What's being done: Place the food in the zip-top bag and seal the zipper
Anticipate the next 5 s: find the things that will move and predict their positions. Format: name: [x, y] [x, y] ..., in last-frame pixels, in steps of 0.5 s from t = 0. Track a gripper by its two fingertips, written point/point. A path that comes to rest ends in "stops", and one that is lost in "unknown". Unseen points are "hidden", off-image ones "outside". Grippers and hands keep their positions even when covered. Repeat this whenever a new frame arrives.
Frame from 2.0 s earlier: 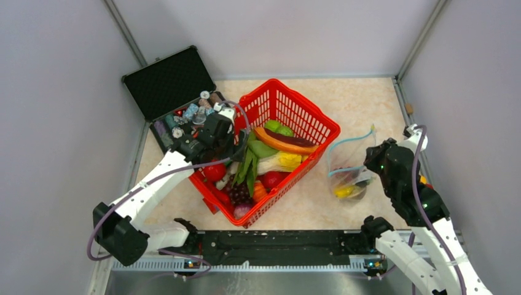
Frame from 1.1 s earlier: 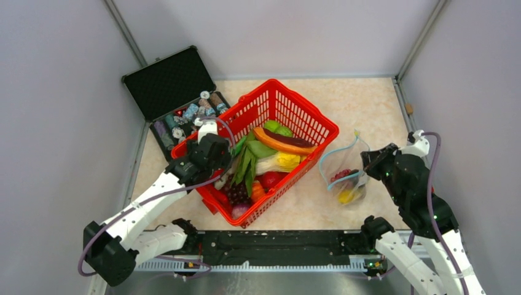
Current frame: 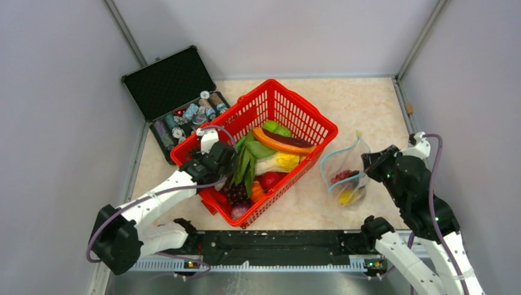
red tomato: hidden hidden hidden [310, 147] [324, 154] [336, 162] [344, 169] [345, 176] [347, 181] stops
robot's left gripper: [205, 168]/[223, 164] [215, 146]/[234, 145] [250, 134]/[265, 140] [311, 139]/[319, 152] [340, 147]/[346, 164] [343, 157]/[351, 175] [343, 156]/[351, 177] [331, 149]/[341, 172] [276, 130]/[297, 147] [231, 156]/[255, 160] [230, 184]/[253, 189]
robot's right gripper: [364, 154]/[365, 154] [363, 154]/[364, 155] [358, 155]/[359, 155] [353, 156]/[353, 156] [353, 156]/[354, 157] [359, 155]/[360, 156] [361, 155]/[362, 156] stops

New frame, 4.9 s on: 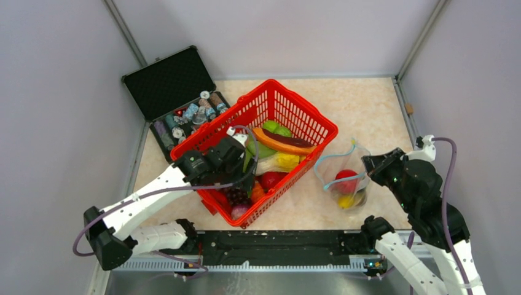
purple onion: [240, 212] [240, 212] [239, 212] [239, 209] [241, 199] hidden [263, 151] [312, 151] [343, 166] [349, 166] [350, 165]
robot's left gripper: [230, 180]/[253, 185] [233, 199]/[255, 206] [232, 207]/[253, 214] [236, 209]/[252, 215] [235, 194]/[252, 200] [239, 174]/[256, 180] [252, 146]/[267, 153] [318, 147]/[326, 161] [339, 161]/[346, 177] [346, 158]/[354, 175] [348, 154]/[358, 171]

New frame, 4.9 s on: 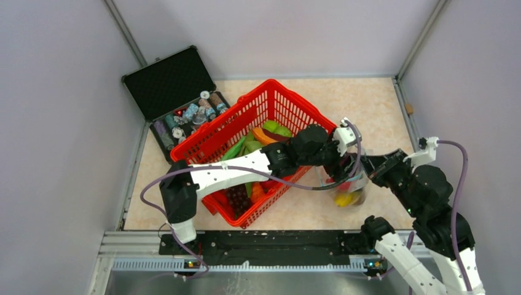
clear zip-top bag with blue zipper: [346, 174] [349, 175] [351, 178] [354, 181] [366, 182] [370, 183] [373, 185] [373, 186] [368, 184] [347, 180] [334, 176]
red tomato: [344, 181] [347, 182] [349, 186] [346, 184] [359, 184] [361, 183] [365, 188] [366, 189] [364, 187] [347, 182] [337, 179]
purple onion: [350, 165] [353, 163] [359, 169] [361, 171] [374, 170] [380, 174] [383, 176] [384, 177] [385, 176] hidden hidden
yellow lemon: [344, 200] [346, 200] [351, 204] [348, 205] [364, 207] [361, 207] [368, 210] [368, 212] [361, 208] [338, 198] [323, 192]
robot's left gripper: [348, 155]/[357, 172] [351, 154]/[362, 175] [350, 156]/[358, 177] [340, 154]/[350, 175] [329, 156]/[341, 175] [334, 173]/[348, 187] [338, 167]/[352, 180] [342, 168]/[352, 176] [351, 165]/[351, 165] [350, 156]/[350, 156] [338, 164]/[343, 172]
robot's right gripper: [360, 155]/[361, 156] [365, 156]/[365, 156] [370, 158]/[371, 159] [372, 158]/[373, 159] [386, 158]/[387, 159] [395, 162]/[395, 163] [398, 165]/[399, 166] [401, 166]/[402, 167] [399, 165]/[400, 166] [380, 171]/[381, 172] [369, 153]/[384, 164]

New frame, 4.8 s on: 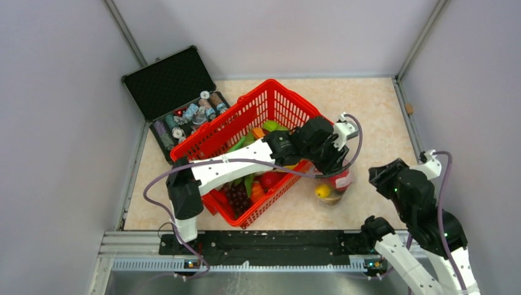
small orange pumpkin: [256, 192] [256, 192] [256, 192] [256, 192] [256, 192] [256, 192] [256, 192] hidden hidden [247, 171] [245, 159]
red pomegranate: [269, 180] [269, 180] [269, 180] [269, 180] [269, 180] [269, 180] [269, 180] [269, 180] [269, 180] [264, 186] [259, 191]
robot's left gripper: [336, 165]/[341, 171] [336, 166]/[340, 173] [331, 167]/[335, 176] [309, 149]/[318, 162] [252, 137]/[272, 149] [245, 180]/[265, 184] [250, 188]/[268, 188] [247, 194]/[265, 195] [252, 194]/[262, 194] [248, 181]/[259, 182] [240, 164]/[251, 165]
robot's right gripper: [372, 168]/[380, 175] [354, 137]/[371, 147] [341, 139]/[355, 146] [352, 152]/[353, 153] [354, 157]/[355, 157] [349, 158]/[350, 158] stops

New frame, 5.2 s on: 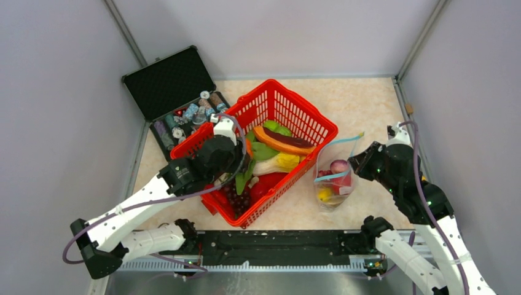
small orange pumpkin: [243, 149] [279, 136] [319, 137] [330, 149] [333, 172] [329, 180] stops
robot's left gripper: [238, 156]/[249, 157] [269, 143]/[279, 147] [313, 141]/[319, 148] [326, 156]/[333, 164] [323, 156]/[334, 169] [312, 150]/[324, 167] [258, 140]/[281, 152] [244, 160]/[267, 167] [251, 181]/[272, 186] [253, 188]/[273, 193] [253, 189]/[271, 194]

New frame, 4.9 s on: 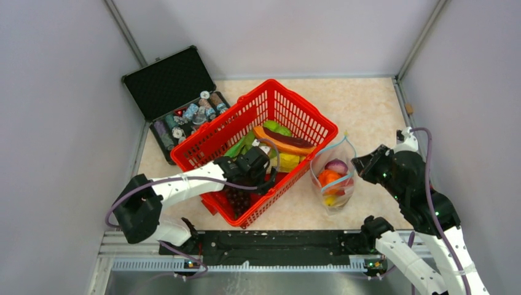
red pomegranate: [257, 191] [256, 191] hidden hidden [256, 169] [258, 159] [280, 153] [315, 148] [333, 161] [340, 161] [338, 168]
robot's left gripper: [252, 190]/[272, 194] [254, 192]/[270, 197] [254, 186]/[270, 192] [252, 176]/[268, 181] [249, 167]/[265, 172] [243, 155]/[258, 160] [279, 150]/[289, 161] [316, 140]/[325, 154] [330, 155]/[340, 170] [335, 152]/[347, 168] [328, 149]/[343, 171]

